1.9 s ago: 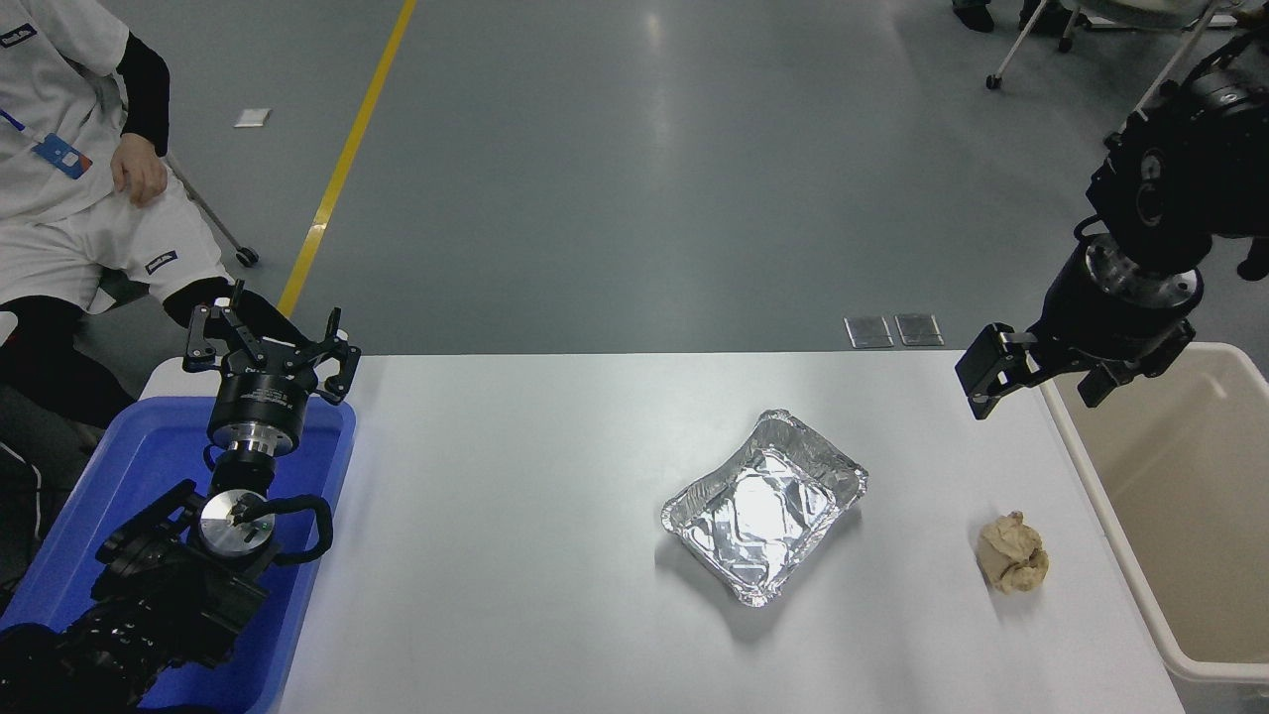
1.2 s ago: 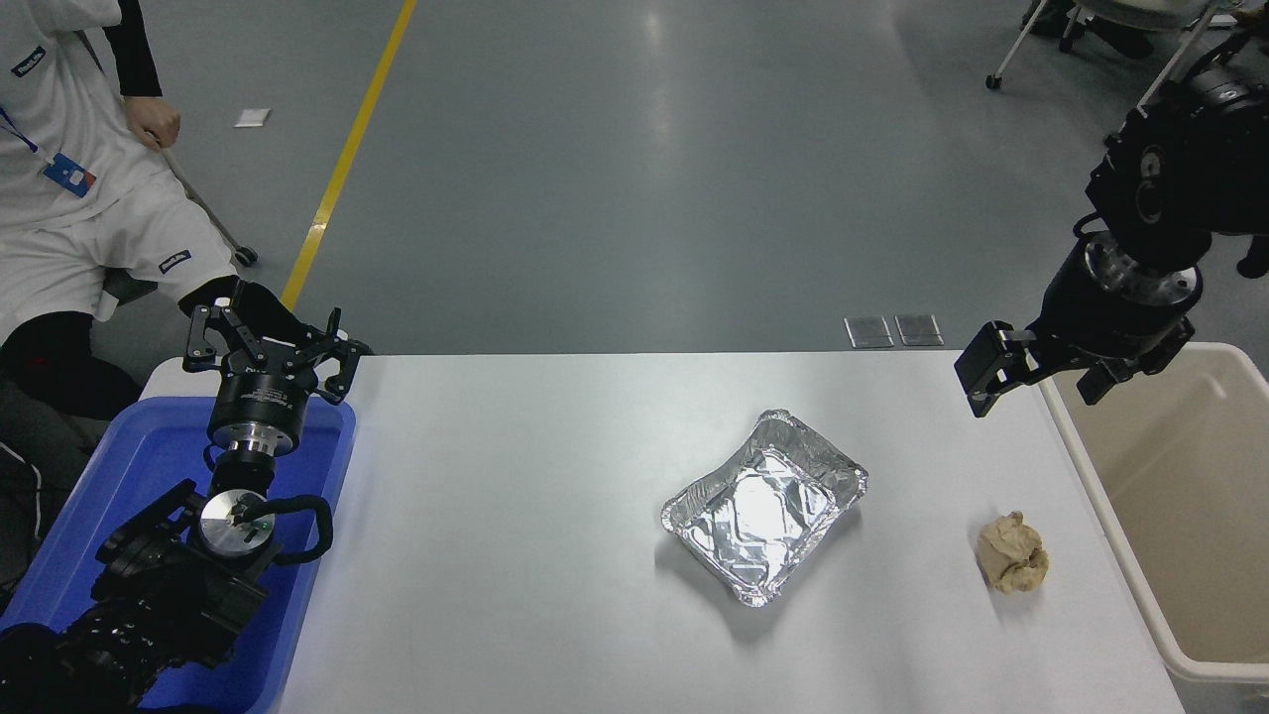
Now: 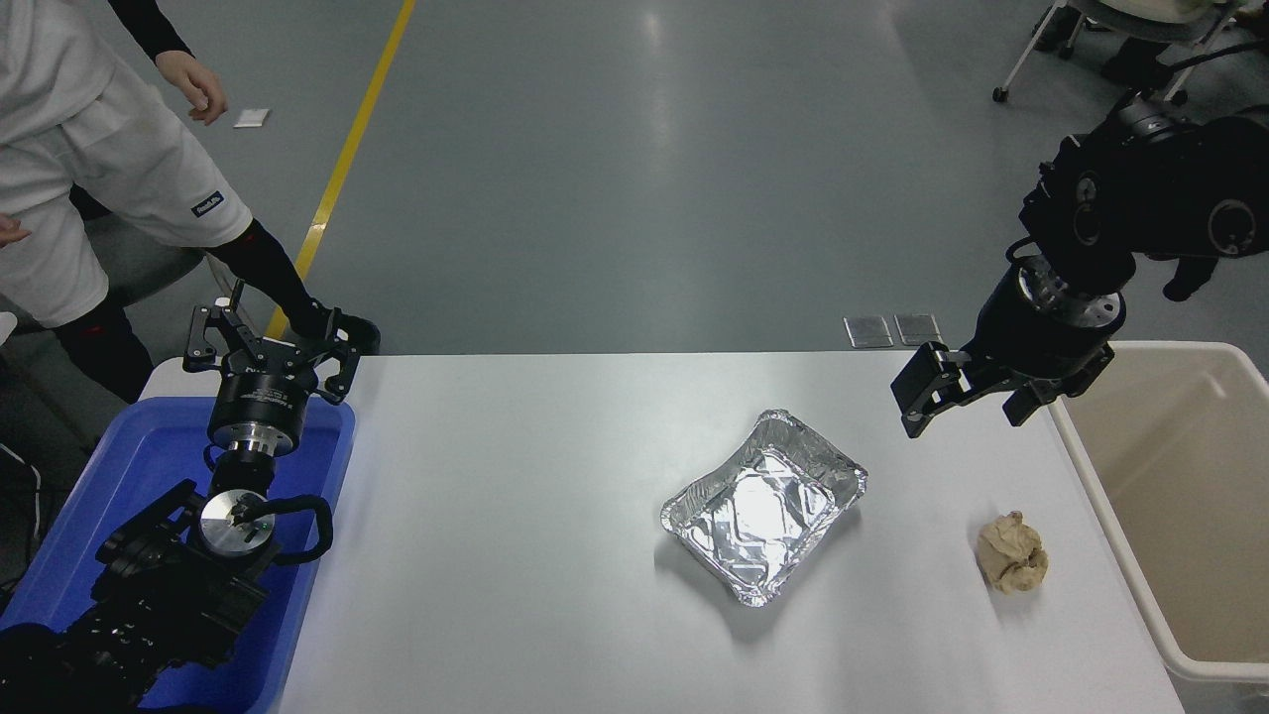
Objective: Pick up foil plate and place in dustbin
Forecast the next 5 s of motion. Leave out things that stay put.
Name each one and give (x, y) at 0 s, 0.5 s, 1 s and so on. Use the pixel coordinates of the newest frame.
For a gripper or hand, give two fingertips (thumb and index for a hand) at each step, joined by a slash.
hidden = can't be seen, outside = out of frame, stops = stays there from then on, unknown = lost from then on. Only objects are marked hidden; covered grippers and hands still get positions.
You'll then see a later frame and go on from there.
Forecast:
aluminium foil tray: (765, 506) (765, 506) (765, 506) (765, 506) (765, 506) (765, 506) (765, 506) (749, 509) (728, 533) (747, 520) (797, 492)
human hand on the left: (18, 222)/(30, 234) (39, 114)/(34, 128) outside outside outside outside outside (145, 8)/(157, 30) (135, 9)/(138, 35) (137, 18)/(113, 54) outside
human hand on the right: (200, 103)/(210, 121) (235, 58)/(247, 70) outside outside (258, 14)/(268, 24) (242, 12)/(252, 20) outside outside outside outside (180, 8)/(188, 22)
robot's right gripper: (916, 425)/(1010, 416) (885, 467)/(976, 464) (836, 475)/(916, 492) (838, 492)/(911, 519) (819, 490)/(886, 526) (782, 509)/(845, 544) (771, 522)/(814, 546) (781, 548)/(788, 552) (778, 575)/(778, 575) (812, 551)/(812, 551) (876, 511)/(876, 511)

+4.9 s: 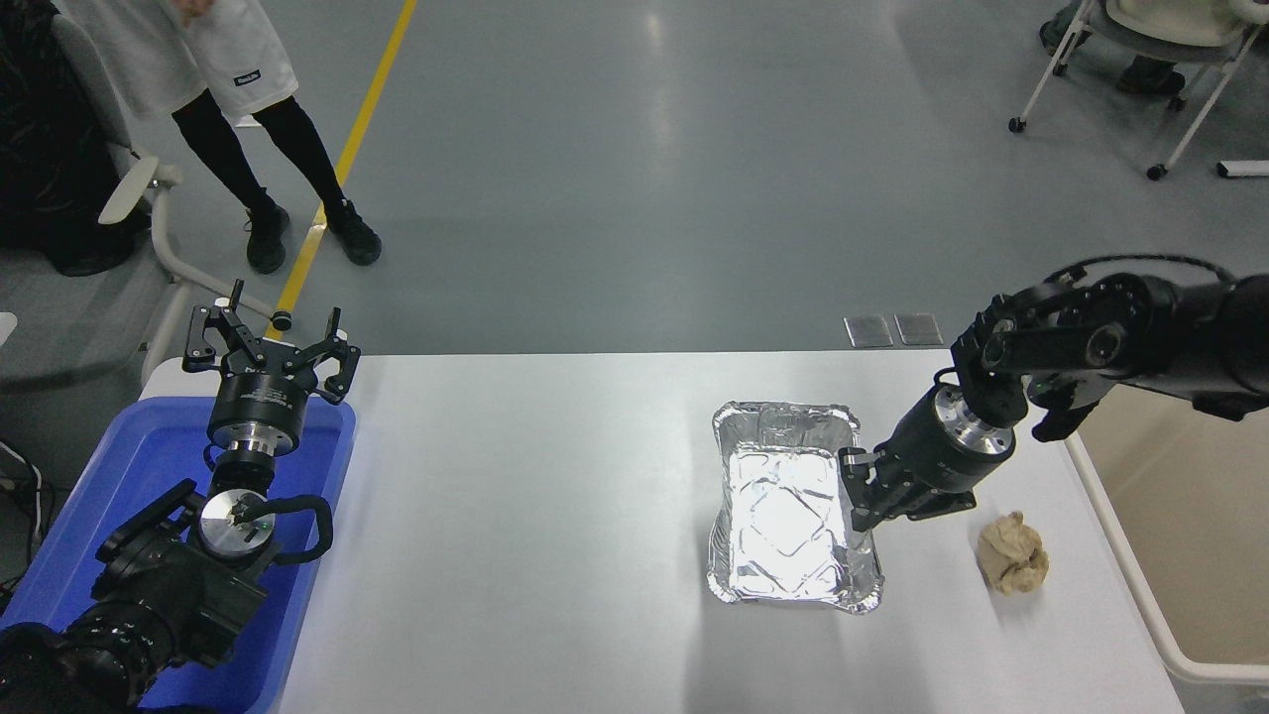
aluminium foil tray: (791, 508) (822, 427) (841, 314) (876, 248) (984, 230) (1124, 267) (1244, 327) (1244, 419) (1220, 464) (1215, 454) (1220, 448)
robot's right gripper: (866, 522)/(866, 522) (896, 439)/(896, 439) (923, 306)/(923, 306) (954, 250)/(954, 250) (1059, 246)/(1059, 246) outside outside outside outside outside outside

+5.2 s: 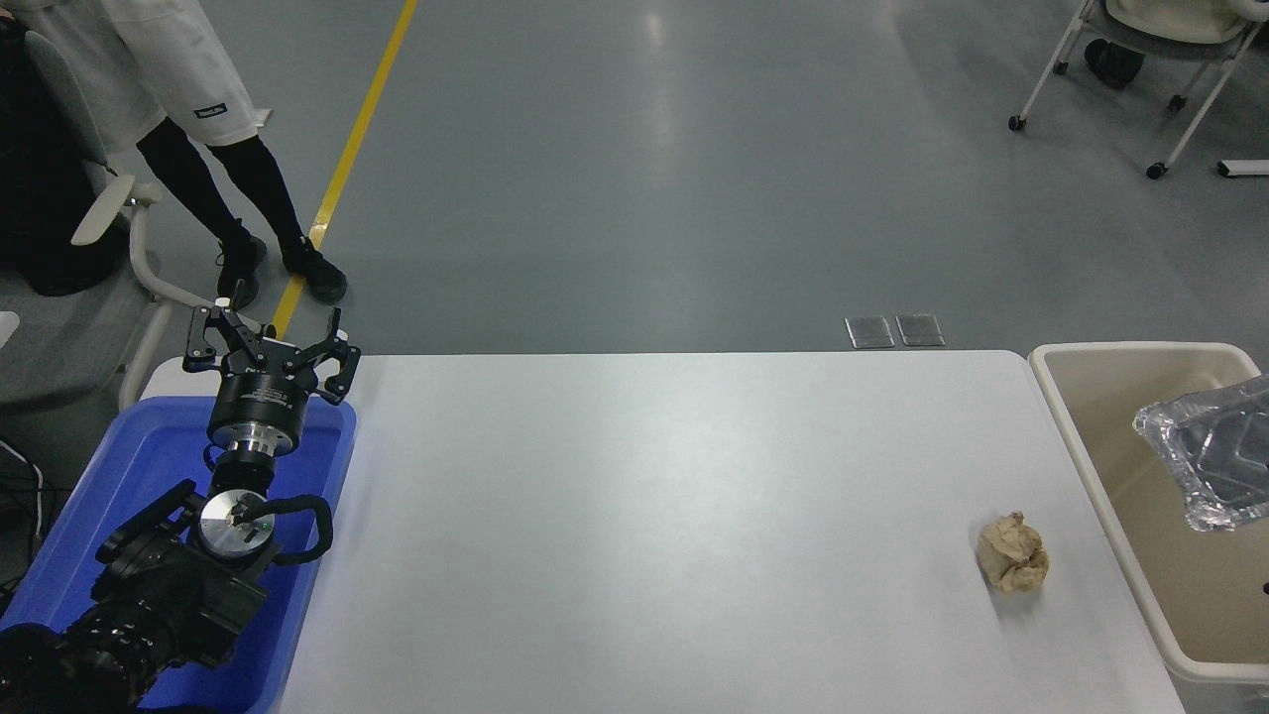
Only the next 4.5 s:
aluminium foil tray: (1221, 448) (1196, 489) hidden hidden hidden hidden hidden hidden hidden hidden
robot's right gripper: outside outside outside outside (1242, 463)/outside (1170, 472)/(1248, 536) (1147, 478)/(1251, 519) (1079, 533)/(1193, 547) (953, 510)/(1058, 523) (907, 465)/(1005, 471)

